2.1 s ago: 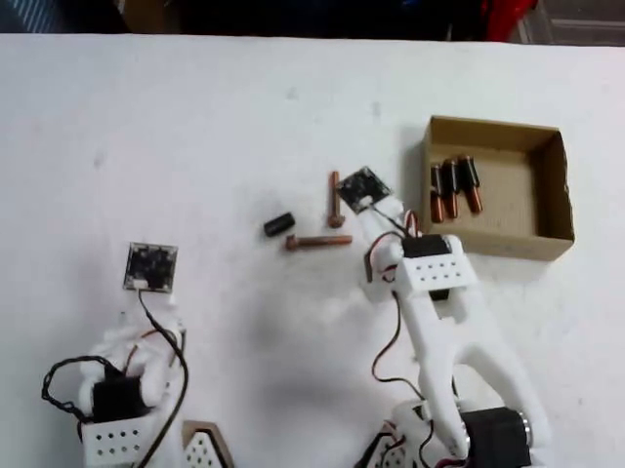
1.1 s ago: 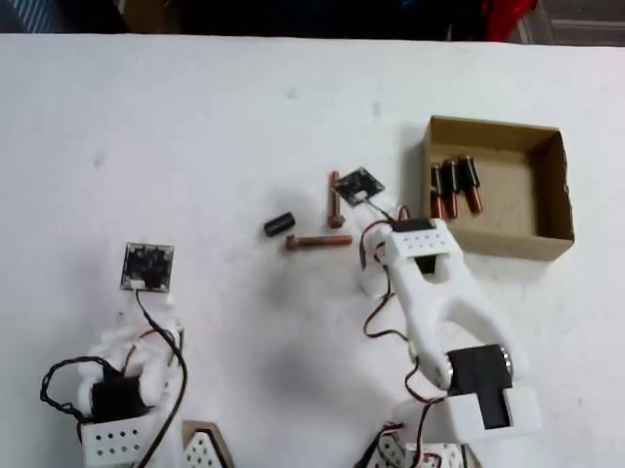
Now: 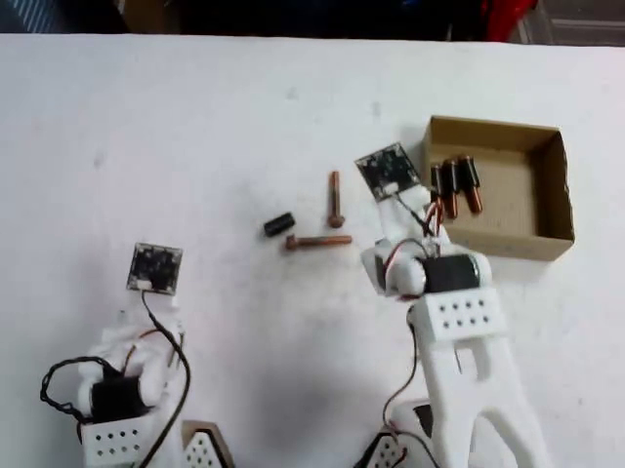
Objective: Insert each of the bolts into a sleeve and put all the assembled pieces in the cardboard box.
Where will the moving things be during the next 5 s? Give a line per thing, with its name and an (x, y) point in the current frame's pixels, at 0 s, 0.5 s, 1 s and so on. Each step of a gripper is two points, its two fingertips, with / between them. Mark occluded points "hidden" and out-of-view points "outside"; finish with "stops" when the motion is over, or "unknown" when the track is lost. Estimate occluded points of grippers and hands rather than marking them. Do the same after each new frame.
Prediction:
left gripper: (153, 343)/(165, 344) (155, 342)/(166, 344) (155, 337)/(167, 340) (154, 329)/(167, 332) (168, 289)/(181, 295) (207, 260)/(220, 266) (250, 235)/(264, 241) (280, 220)/(296, 225) (292, 224)/(311, 229) (300, 232)/(323, 237) (300, 234)/(327, 241)
right gripper: (397, 282)/(411, 276) (384, 280)/(397, 274) (382, 279)/(396, 273) (389, 278)/(403, 273) (391, 278)/(404, 273) (395, 275)/(409, 270) (400, 271)/(415, 267) (405, 268)/(420, 265) stops

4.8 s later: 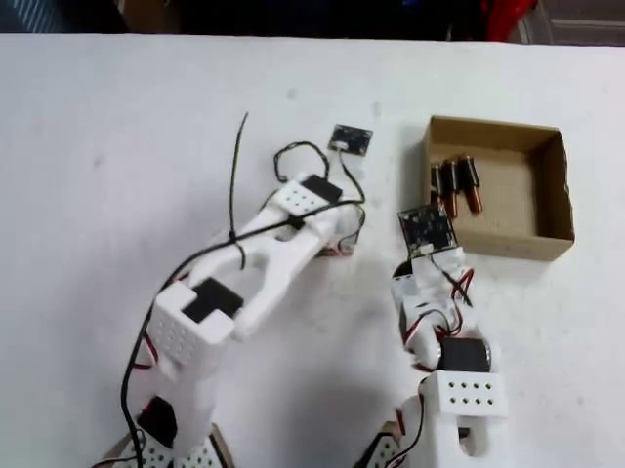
copper bolt: (319, 250) (319, 250) (319, 250) (319, 250) (318, 247) (316, 236) (319, 225) (321, 222) stops
left gripper: (300, 234)/(327, 240) (300, 235)/(327, 242) (302, 229)/(329, 237) (295, 241)/(320, 250) (286, 245)/(309, 254) (280, 234)/(301, 240) (285, 218)/(308, 223) (288, 211)/(311, 214) (288, 209)/(313, 209) (288, 209)/(315, 205) (288, 210)/(317, 201)

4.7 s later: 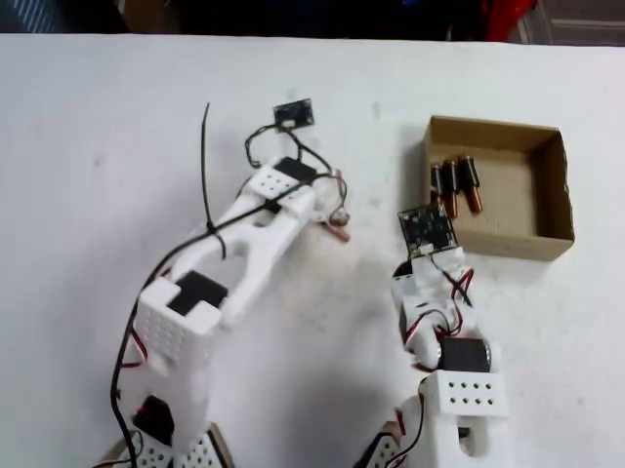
copper bolt: (322, 220) (322, 220) (322, 220) (320, 222) (309, 233) (298, 244) (284, 251) (264, 251) (230, 261) (211, 262) (227, 225)
copper bolt: (340, 198) (345, 197) (351, 197) stops
left gripper: (288, 210)/(316, 203) (289, 210)/(318, 199) (289, 210)/(320, 196) (290, 212)/(320, 196) (290, 217)/(314, 208) (290, 223)/(307, 221) (284, 226)/(298, 229) (267, 228)/(281, 233) (232, 239)/(247, 246) (211, 243)/(226, 249) (223, 214)/(238, 219)
right gripper: (407, 267)/(422, 264) (407, 267)/(422, 264) (407, 267)/(422, 264) (407, 267)/(422, 264) (407, 267)/(422, 264) (407, 267)/(422, 264) (402, 269)/(416, 265) (385, 272)/(399, 267) (339, 267)/(353, 260) (301, 257)/(315, 247) (290, 236)/(307, 225)

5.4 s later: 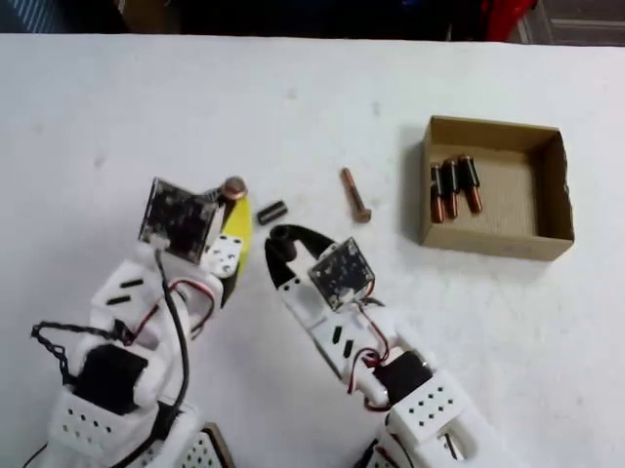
copper bolt: (233, 201) (230, 169) (249, 169) (264, 175) (278, 179) (280, 181) (279, 187) (282, 196) (285, 205) stops
black sleeve: (283, 243) (283, 235) (287, 227) (293, 225) (295, 227) (295, 229) (295, 229) stops
left gripper: (227, 192)/(243, 196) (220, 160)/(238, 163) (239, 160)/(258, 164) (254, 165)/(274, 168) (269, 170)/(288, 173) (271, 171)/(290, 175) (270, 176)/(289, 180) (272, 184)/(291, 189) (274, 193)/(293, 198) stops
right gripper: (270, 239)/(287, 227) (270, 230)/(289, 218) (274, 220)/(293, 209) (280, 217)/(298, 208) (283, 219)/(300, 208) (282, 221)/(301, 211) (282, 221)/(301, 212) (282, 223)/(300, 213) (281, 224)/(299, 214) stops

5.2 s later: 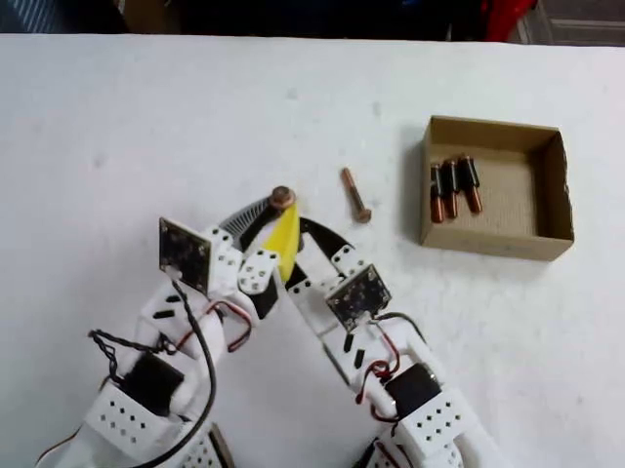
copper bolt: (286, 212) (288, 210) (287, 211) (287, 211) (285, 205) (283, 204) (284, 210) (284, 216) (290, 220) (297, 224) (304, 227)
black sleeve: (292, 234) (292, 233) (292, 234) (292, 234) (292, 233) (292, 233) (291, 234) (290, 235) (294, 233) (299, 231) (305, 230)
left gripper: (275, 199)/(293, 205) (277, 197)/(295, 202) (276, 198)/(295, 204) (275, 198)/(294, 204) (273, 192)/(292, 197) (271, 191)/(291, 195) (271, 195)/(290, 199) (271, 199)/(290, 204) (249, 198)/(276, 203) (221, 196)/(259, 200) (194, 194)/(242, 197)
right gripper: (279, 228)/(297, 218) (280, 226)/(298, 216) (279, 228)/(297, 217) (279, 228)/(297, 217) (279, 227)/(297, 217) (279, 226)/(298, 217) (278, 227)/(297, 218) (277, 228)/(296, 218) (281, 227)/(300, 216) (286, 225)/(306, 214) (290, 223)/(311, 211)

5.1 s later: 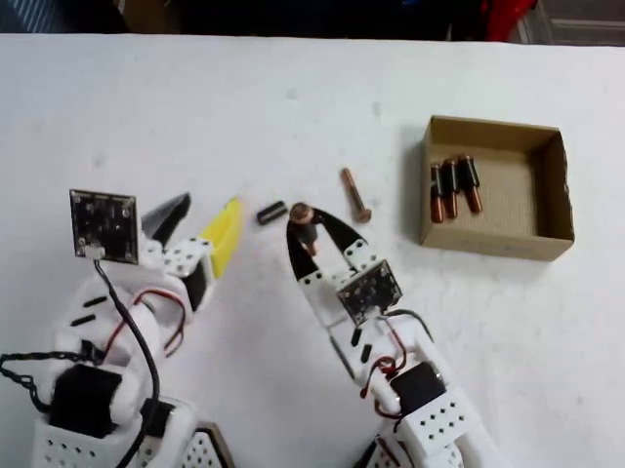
copper bolt: (306, 228) (328, 222) (364, 214) (398, 200) (413, 175) hidden hidden hidden hidden hidden hidden
black sleeve: (306, 229) (328, 222) (364, 215) (397, 201) (412, 177) hidden hidden hidden hidden hidden hidden
left gripper: (188, 194)/(238, 197) (182, 230)/(191, 231) (182, 253)/(194, 255) (182, 273)/(195, 276) (182, 282)/(195, 285) (189, 300)/(202, 303) (194, 311)/(207, 315) (195, 315)/(208, 319) (191, 315)/(203, 319) (182, 316)/(195, 319) (180, 316)/(192, 319)
right gripper: (291, 222)/(312, 211) (313, 214)/(335, 204) (350, 209)/(373, 201) (385, 198)/(408, 191) (422, 171)/(442, 167) (468, 164)/(485, 162) (486, 169)/(503, 168) (485, 174)/(505, 173) (484, 164)/(509, 162) (489, 142)/(514, 140) (496, 123)/(522, 121)

